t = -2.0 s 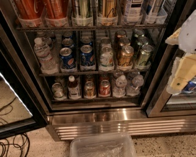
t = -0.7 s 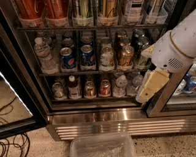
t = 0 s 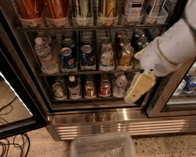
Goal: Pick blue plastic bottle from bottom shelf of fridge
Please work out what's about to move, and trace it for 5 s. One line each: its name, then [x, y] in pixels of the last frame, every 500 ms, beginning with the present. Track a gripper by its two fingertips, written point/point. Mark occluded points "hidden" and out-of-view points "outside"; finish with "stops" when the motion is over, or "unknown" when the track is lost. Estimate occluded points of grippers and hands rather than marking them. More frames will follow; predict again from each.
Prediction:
robot gripper: [127, 102]/[134, 56] [105, 109]/[119, 69] [84, 116]/[104, 81] [80, 111]/[102, 77] [77, 113]/[101, 79] [69, 118]/[95, 88] [63, 118]/[92, 91] [63, 117]/[91, 90] [59, 117]/[87, 92] [53, 120]/[83, 97] [48, 118]/[80, 99]

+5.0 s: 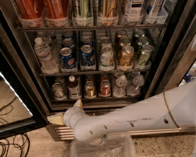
robot gripper: [48, 118]/[80, 99] [49, 116]/[81, 98] [43, 121]/[77, 104] [40, 124]/[73, 108] [41, 122]/[75, 108] [43, 121]/[77, 107] [44, 116]/[78, 105] [49, 112]/[76, 103] [50, 111]/[77, 102] [51, 110]/[77, 102] [53, 109]/[78, 100]

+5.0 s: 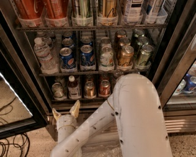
robot gripper: [53, 109]/[78, 100] [53, 106]/[79, 99] [52, 106]/[79, 98] [54, 104]/[79, 98] [57, 101]/[79, 95] [59, 99]/[80, 92] [61, 97]/[81, 90] [61, 94]/[80, 90] [63, 92]/[80, 88] [65, 90]/[81, 87] [67, 89]/[81, 85]

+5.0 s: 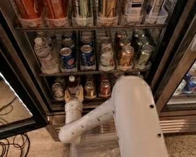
tea bottle with white cap: [74, 88] [74, 88] [74, 88] [74, 88] [73, 88] [71, 87] [69, 86] [68, 86] stops
robot gripper: [67, 89]/[81, 85] [67, 89]/[81, 85] [66, 88]/[81, 85] [66, 88]/[81, 85] [67, 89]/[80, 85] [65, 88]/[78, 84] [62, 88]/[76, 83] [61, 88]/[76, 83] [61, 89]/[75, 84] stops

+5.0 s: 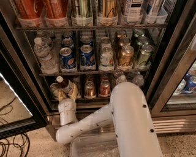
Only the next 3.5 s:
tea bottle with white cap: [67, 86] [65, 86] [63, 86] [63, 85] [62, 84] [61, 85] [60, 89] [61, 90]
tea bottle with white cap: [75, 82] [75, 82] [75, 82] [75, 83] [75, 85] [75, 86] [73, 87] [73, 87]
robot gripper: [60, 90]/[74, 84] [58, 89]/[73, 83] [56, 88]/[70, 82] [56, 88]/[71, 82] [55, 87]/[70, 81] [55, 88]/[70, 82] [54, 92]/[69, 86] [54, 93]/[69, 87]

